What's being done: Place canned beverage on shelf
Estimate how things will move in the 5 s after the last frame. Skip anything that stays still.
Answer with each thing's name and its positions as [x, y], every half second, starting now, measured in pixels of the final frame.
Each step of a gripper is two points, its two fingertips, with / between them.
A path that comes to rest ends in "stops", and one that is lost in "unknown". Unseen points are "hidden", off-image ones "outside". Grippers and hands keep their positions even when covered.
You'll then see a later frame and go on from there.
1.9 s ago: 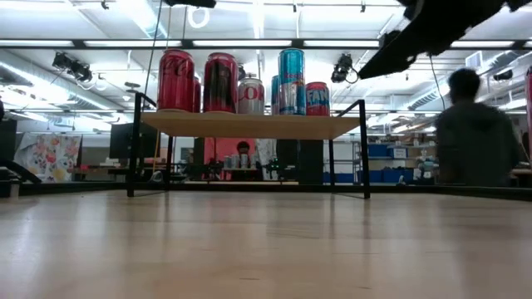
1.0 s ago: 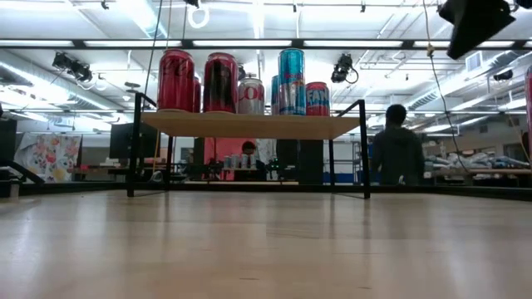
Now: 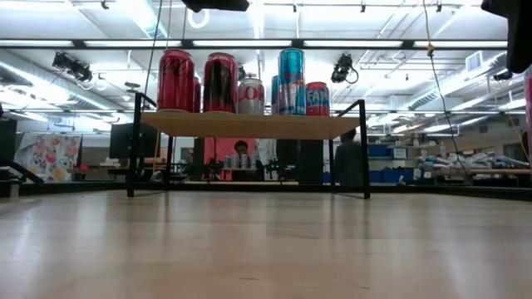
red Fanta can: [530, 120] [512, 120] [494, 120] [395, 79] [349, 73] [335, 81] [327, 90] stops
robot's left gripper: [248, 8]/outside [248, 8]/outside [249, 9]/outside [251, 8]/outside [251, 12]/outside [251, 18]/outside [251, 18]/outside [251, 18]/outside [251, 18]/outside [252, 18]/outside [254, 28]/[258, 3]
robot's right gripper: outside outside [528, 68]/[472, 85] [395, 43]/[382, 57] [349, 41]/[344, 51] [329, 61]/[327, 68] [326, 71]/[326, 80] [327, 70]/[327, 78] [328, 29]/[326, 42] outside/[377, 5] outside

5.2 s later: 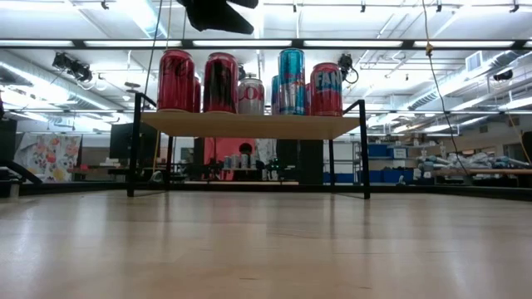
silver Diet Coke can: hidden hidden hidden hidden [528, 137] [489, 132] [460, 129] [447, 134] [444, 144] [444, 146] [438, 146]
robot's left gripper: [253, 31]/[257, 5] [248, 39]/[250, 14] [248, 38]/[250, 15] [249, 37]/[251, 12] [256, 29]/outside [261, 54]/[241, 12] [250, 67]/[230, 17] [248, 71]/[228, 18] [252, 79]/[226, 18] [251, 84]/[224, 25] [248, 92]/[222, 32]
robot's right gripper: outside outside outside outside outside [530, 102]/[477, 122] [488, 102]/[445, 124] [470, 106]/[434, 128] [474, 103]/[436, 130] [484, 89]/[446, 113] [492, 88]/[455, 109]

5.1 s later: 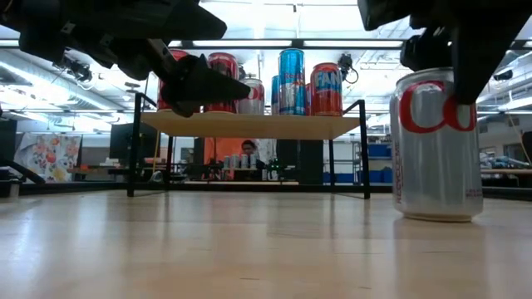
silver Diet Coke can: [436, 145] [432, 144] [362, 112] [307, 89] [272, 65] [257, 70] [257, 71] [259, 77] stops
robot's left gripper: [247, 92]/[222, 32] [247, 93]/[221, 34] [214, 58]/outside [200, 55]/outside [178, 43]/outside [174, 46]/outside [176, 43]/outside stops
robot's right gripper: [476, 88]/[443, 109] [466, 111]/[433, 126] [386, 82]/[370, 101] [323, 59]/[317, 85] [279, 33]/[280, 53] [264, 52]/[264, 64] [262, 58]/[265, 64] [265, 63]/[269, 69] [264, 63]/[270, 69] stops

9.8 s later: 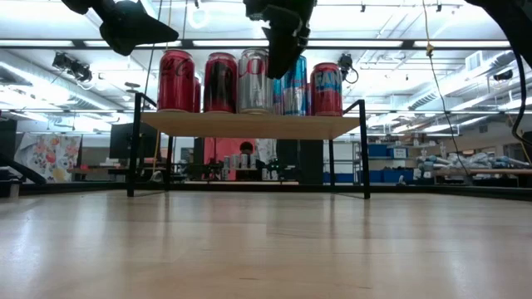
robot's left gripper: [178, 37]/outside [178, 37]/outside [178, 37]/outside [178, 37]/outside [178, 37]/outside [167, 21]/outside [156, 40]/[134, 6] [154, 50]/[140, 27] stops
robot's right gripper: [270, 73]/[279, 74] [268, 60]/[272, 72] [247, 59]/[253, 70] [248, 80]/[256, 81] [251, 87]/[261, 86] [229, 66]/[238, 69] [219, 82]/[226, 75] [216, 84]/[224, 79] [234, 91]/[242, 79] [231, 94]/[241, 84] [223, 90]/[233, 82]

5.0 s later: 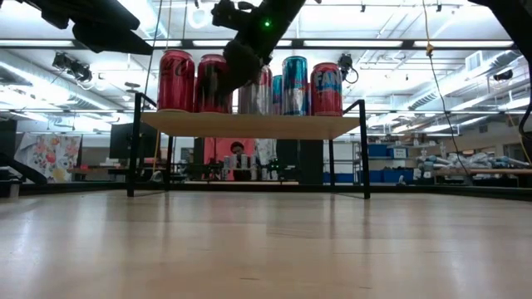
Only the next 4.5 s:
robot's left gripper: [154, 51]/[140, 26] [154, 51]/[140, 26] [160, 36]/[146, 4] [165, 39]/[155, 8] [164, 41]/[154, 5] stops
robot's right gripper: [223, 90]/[233, 82] [235, 82]/[242, 69] [216, 21]/[225, 24] [214, 21]/[225, 27] [214, 26]/[224, 35] [211, 52]/[221, 59] [211, 51]/[223, 62] [212, 51]/[223, 62] [214, 52]/[223, 62] [219, 56]/[228, 66]

